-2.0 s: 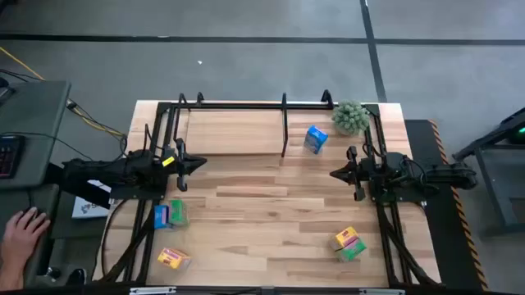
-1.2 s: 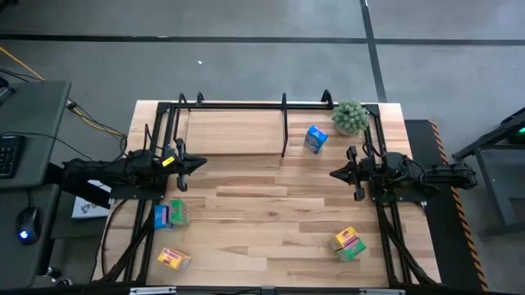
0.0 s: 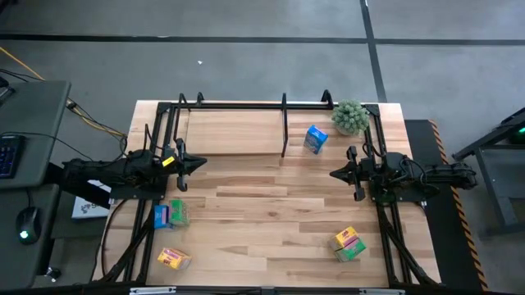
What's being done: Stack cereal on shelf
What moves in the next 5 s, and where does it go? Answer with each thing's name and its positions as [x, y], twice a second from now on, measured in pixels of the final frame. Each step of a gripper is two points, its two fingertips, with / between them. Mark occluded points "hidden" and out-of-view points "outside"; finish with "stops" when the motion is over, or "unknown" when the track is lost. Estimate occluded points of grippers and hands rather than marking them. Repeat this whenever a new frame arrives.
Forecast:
blue cereal box: [315, 139] [315, 139] [315, 139] [315, 139] [315, 139] [315, 139] [316, 137] [298, 107] [262, 105] [269, 113] [270, 115]
robot's right gripper: [329, 174]/[329, 174] [329, 174]/[329, 174] [353, 144]/[353, 144] [323, 135]/[330, 130] [310, 138]/[320, 129] [311, 140]/[321, 132] [314, 138]/[318, 134] [300, 103]/[305, 99] [263, 106]/[267, 103] [265, 112]/[269, 111] [269, 112]/[274, 111]

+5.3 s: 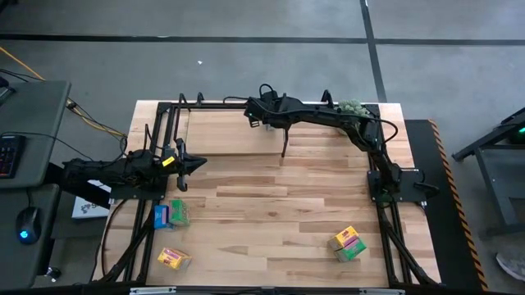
robot's left gripper: [207, 160]/[207, 161] [207, 160]/[207, 161] [207, 160]/[207, 161] [207, 160]/[207, 161] [207, 160]/[207, 161] [207, 160]/[207, 161] [207, 160]/[207, 161] [207, 160]/[207, 160] [192, 146]/[192, 147] [211, 158]/[210, 162] [195, 186]/[199, 192]
robot's right gripper: [269, 112]/[274, 111] [268, 112]/[276, 111] [266, 112]/[276, 110] [267, 110]/[277, 108] [266, 103]/[276, 100] [295, 128]/[303, 119] [316, 167]/[321, 157] [311, 175]/[312, 163] [304, 178]/[305, 166] stops

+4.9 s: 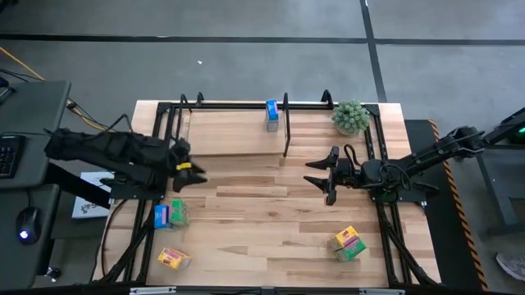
blue cereal box: [164, 217] [164, 217] [164, 217] [164, 217] [164, 217] [164, 217] [165, 217] [165, 217] [163, 216] [178, 203] [208, 162]
robot's left gripper: [204, 174]/[206, 182] [174, 208]/[183, 211] [151, 211]/[162, 215] [152, 210]/[165, 214] [152, 213]/[165, 217] [153, 213]/[166, 217] [156, 216]/[169, 220] [158, 216]/[167, 219] [156, 218]/[162, 221] [169, 196]/[173, 199] [190, 150]/[195, 153]

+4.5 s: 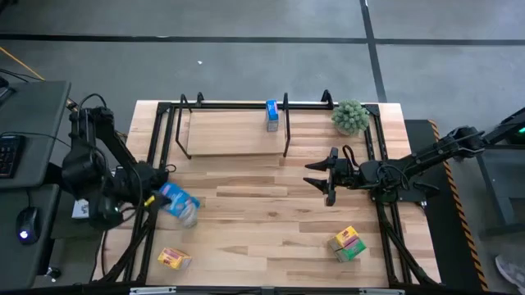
blue cereal box: [178, 203] [208, 162] [235, 131] [252, 122] [256, 121] [255, 121] [253, 124] [251, 129] stops
robot's left gripper: [169, 196]/[173, 199] [190, 150]/[195, 153] [238, 124]/[243, 128] [244, 115]/[249, 118] [249, 120]/[254, 123] [248, 119]/[253, 122] [247, 119]/[254, 122] [247, 119]/[255, 123] [247, 119]/[255, 123] [251, 116]/[259, 120] [247, 112]/[254, 117]

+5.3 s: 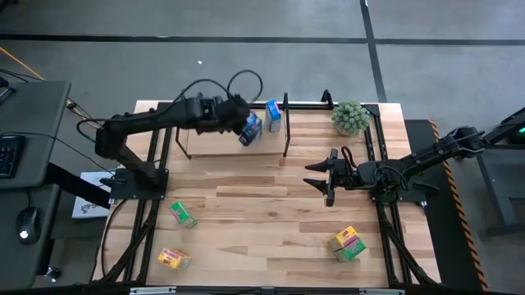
blue cereal box: [251, 129] [251, 129] [251, 129] [251, 129] [251, 129] [253, 127] [256, 125] [258, 123] stops
robot's left gripper: [244, 119]/[245, 120] [244, 147]/[244, 147] [247, 145]/[247, 145] [253, 154]/[253, 154] [248, 148]/[248, 148] [248, 138]/[248, 138] [252, 131]/[252, 131] [261, 130]/[261, 130] [263, 133]/[263, 133] [246, 127]/[246, 127] [253, 123]/[253, 123]

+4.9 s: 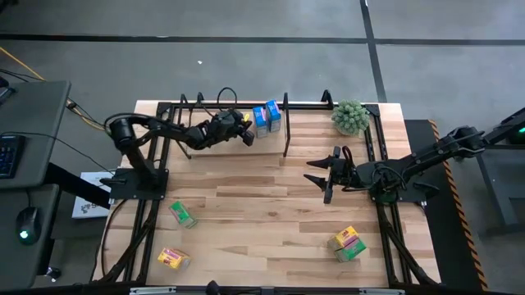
robot's left gripper: [252, 123]/[252, 123] [255, 120]/[255, 120] [252, 118]/[252, 118] [256, 145]/[256, 145] [259, 132]/[259, 132] [260, 128]/[260, 128] [260, 126]/[260, 126] [259, 127]/[259, 127] [241, 168]/[241, 168] [235, 181]/[235, 183] [238, 172]/[235, 186]

